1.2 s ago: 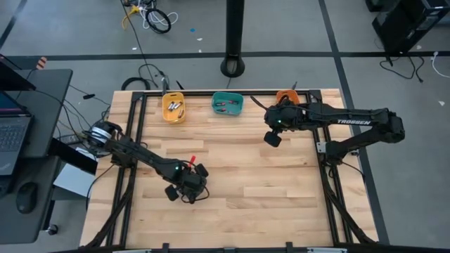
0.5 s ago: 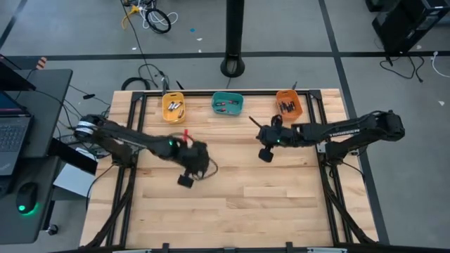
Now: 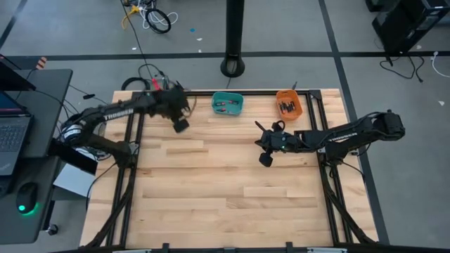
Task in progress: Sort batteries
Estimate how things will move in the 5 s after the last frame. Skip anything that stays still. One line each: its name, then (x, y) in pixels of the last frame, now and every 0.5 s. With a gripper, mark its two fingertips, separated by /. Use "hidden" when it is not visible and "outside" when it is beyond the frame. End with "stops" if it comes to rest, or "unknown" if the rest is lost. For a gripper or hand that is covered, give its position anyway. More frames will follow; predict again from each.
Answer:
robot's left gripper: (181, 115)/(182, 116) (175, 112)/(176, 113) (176, 111)/(178, 113) (186, 104)/(187, 105) (192, 114)/(192, 114) (184, 126)/(184, 126) (178, 133)/(178, 133) (175, 132)/(175, 132) (174, 134)/(174, 134) stops
robot's right gripper: (255, 143)/(255, 143) (255, 143)/(255, 143) (255, 143)/(255, 143) (255, 144)/(255, 144) (254, 143)/(254, 142) (264, 144)/(264, 143) (268, 142)/(268, 142) (271, 141)/(272, 141) (276, 140)/(276, 140) (276, 139)/(276, 139) (279, 137)/(279, 137)

